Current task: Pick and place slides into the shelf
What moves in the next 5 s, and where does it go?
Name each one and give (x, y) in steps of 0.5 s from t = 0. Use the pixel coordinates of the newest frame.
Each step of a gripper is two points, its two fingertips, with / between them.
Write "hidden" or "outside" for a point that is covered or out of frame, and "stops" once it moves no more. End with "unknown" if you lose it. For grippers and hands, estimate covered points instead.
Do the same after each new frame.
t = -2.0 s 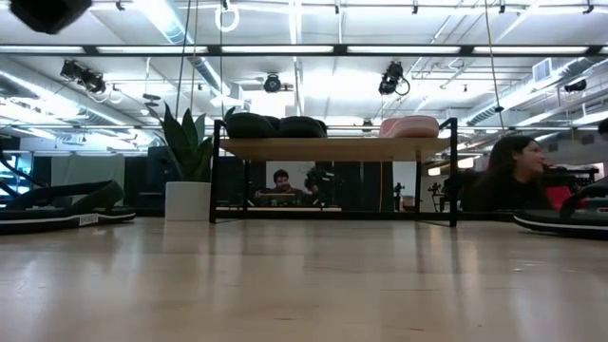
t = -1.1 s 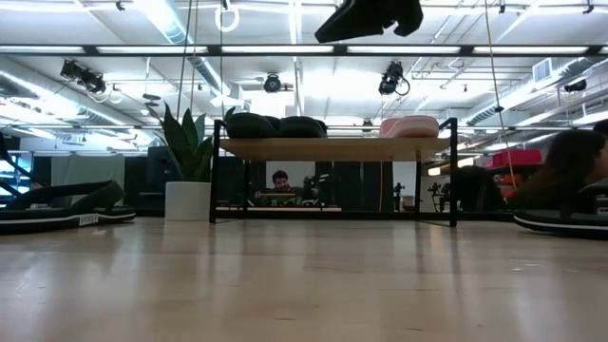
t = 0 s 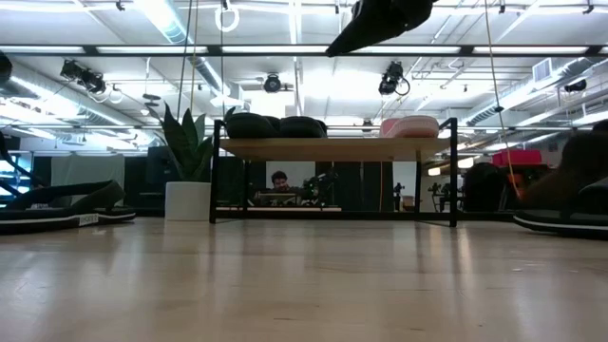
pink slide sandal: hidden (59, 219) (221, 212) (224, 211) (227, 209) (232, 208) (234, 208) (225, 201) (250, 89) (292, 51) (338, 80)
black flip-flop with white stripe: (57, 211) (110, 205) (122, 209) stops
robot's left gripper: outside (2, 187)/outside (200, 187)/(198, 187) (221, 159)/(218, 159) (224, 140)/(219, 139) (238, 153)/(239, 161) (230, 160)/(230, 167) (225, 189)/(227, 200) (236, 115)/(236, 116) (314, 10)/(314, 10) (346, 70)/(346, 70)
robot's right gripper: (330, 52)/(328, 53) (330, 52)/(327, 52) (330, 52)/(327, 51) (336, 60)/(334, 61) (354, 74)/(353, 77) (360, 65)/(357, 68) (360, 66)/(356, 68) (360, 67)/(356, 69) (401, 79)/(400, 80) (448, 60)/(452, 62) (452, 57)/(455, 58)

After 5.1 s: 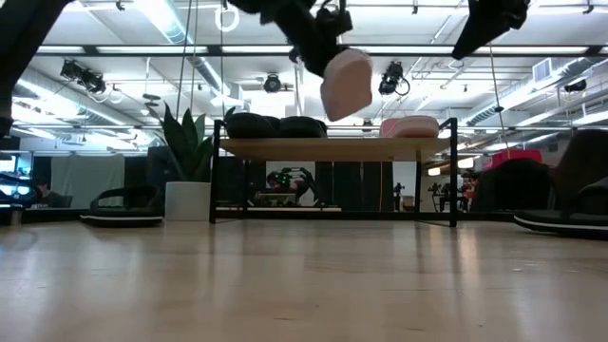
pink slide sandal: (347, 85) (345, 104) (346, 104) (349, 118) (353, 124) stops
robot's left gripper: (344, 83)/(344, 83) (336, 104)/(338, 105) (336, 104)/(341, 106) (343, 103)/(352, 105) (347, 116)/(356, 118) (345, 118)/(358, 120) (349, 118)/(363, 119) (347, 64)/(360, 62) (214, 28)/(219, 18) (137, 120)/(145, 126) (127, 172)/(140, 180)
robot's right gripper: (454, 58)/(456, 59) (454, 59)/(456, 60) (454, 59)/(456, 59) (454, 59)/(456, 59) (454, 58)/(456, 59) (454, 58)/(456, 59) (454, 59)/(456, 60) (474, 92)/(475, 93) (529, 155)/(532, 158) (510, 145)/(513, 148) (509, 144)/(510, 147)

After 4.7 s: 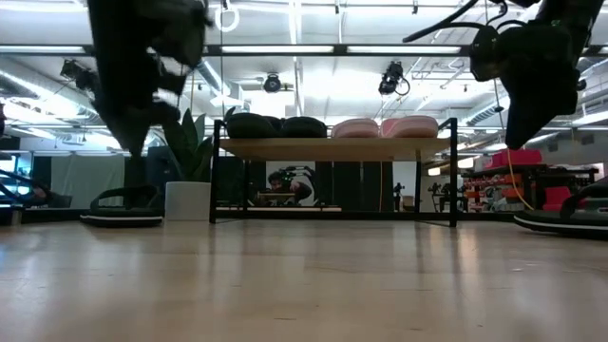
black flip-flop with white stripe: (122, 209) (122, 209) (122, 209) (122, 209) (122, 209) (122, 209) (120, 209) (114, 209) (107, 210) (108, 210) (101, 209)
robot's left gripper: (125, 149)/(134, 156) (121, 171)/(135, 179) (127, 173)/(144, 180) (124, 174)/(140, 180) (105, 179)/(120, 184) (99, 187)/(114, 193) (93, 183)/(107, 190) (99, 182)/(111, 188) (113, 186)/(124, 191) (107, 187)/(118, 192) (115, 194)/(115, 194)

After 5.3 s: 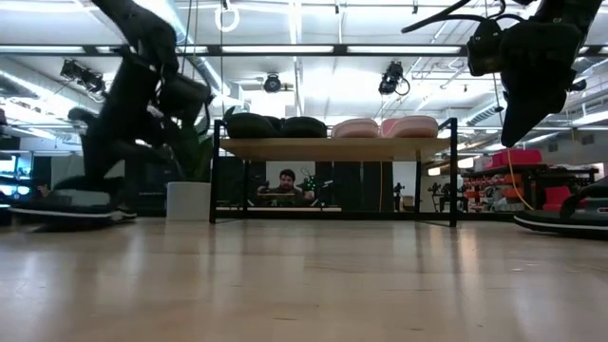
black flip-flop with white stripe: (74, 205) (100, 159) (226, 204) (245, 209) (264, 214) (264, 214) (263, 213) (260, 212) (261, 211) (266, 210) (267, 210)
robot's left gripper: (90, 184)/(90, 184) (142, 145)/(142, 145) (242, 176)/(242, 176) (242, 197)/(245, 198) (249, 171)/(257, 171) (265, 139)/(265, 138) (284, 222)/(284, 222) (267, 221)/(267, 221) (249, 214)/(249, 214) (250, 212)/(251, 213) (271, 170)/(272, 170)
robot's right gripper: (505, 142)/(506, 145) (504, 141)/(506, 145) (504, 141)/(506, 145) (487, 114)/(487, 119) (483, 111)/(484, 117) (483, 111)/(483, 116) (479, 108)/(479, 114) stops

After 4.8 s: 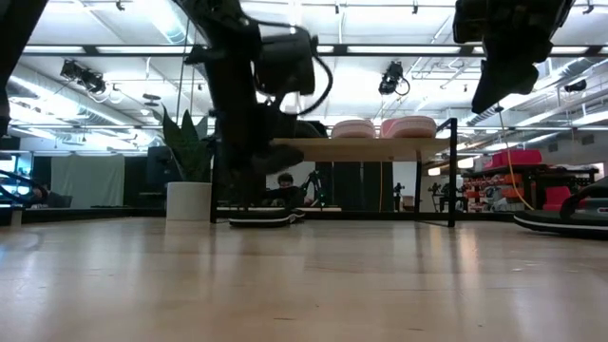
black flip-flop with white stripe: (579, 215) (579, 215) (579, 215) (579, 215) (579, 215) (579, 215) (579, 215) (579, 215) (577, 215) (576, 215) (553, 188)
robot's left gripper: (256, 205)/(256, 205) (281, 108)/(282, 108) (273, 81)/(274, 81) (268, 84)/(269, 84) (267, 85)/(268, 85) (263, 88)/(263, 88) (260, 89)/(260, 89) (260, 89)/(261, 89) (255, 85)/(257, 85) (253, 84)/(254, 84) (243, 87)/(243, 87)
robot's right gripper: (475, 106)/(475, 112) (562, 86)/(563, 98) (595, 39)/(591, 57) outside outside outside outside outside outside outside (577, 176)/(578, 176)

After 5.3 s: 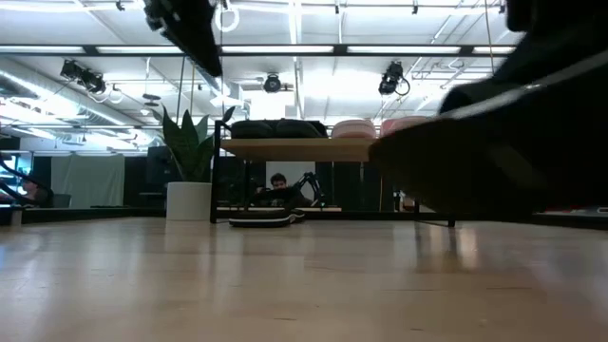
black flip-flop with white stripe: (518, 148) (414, 195) (369, 208) (362, 199) (369, 202) (364, 207) (360, 212) stops
robot's left gripper: (219, 76)/(220, 76) (207, 32)/(207, 32) (203, 30)/(203, 30) (191, 32)/(192, 32) (191, 36)/(191, 35) (191, 35)/(191, 35) (191, 35)/(191, 35) (182, 27)/(182, 26) (180, 25)/(180, 24) (182, 13)/(182, 12) (182, 13)/(182, 12)
robot's right gripper: (497, 85)/(497, 86) (374, 142)/(375, 142) (338, 173)/(340, 174) (338, 157)/(342, 157) (345, 162)/(348, 163) (343, 167)/(346, 168) (340, 169)/(348, 171) (364, 168)/(371, 170) (374, 156)/(374, 156) (386, 194)/(386, 194) (377, 216)/(377, 216)

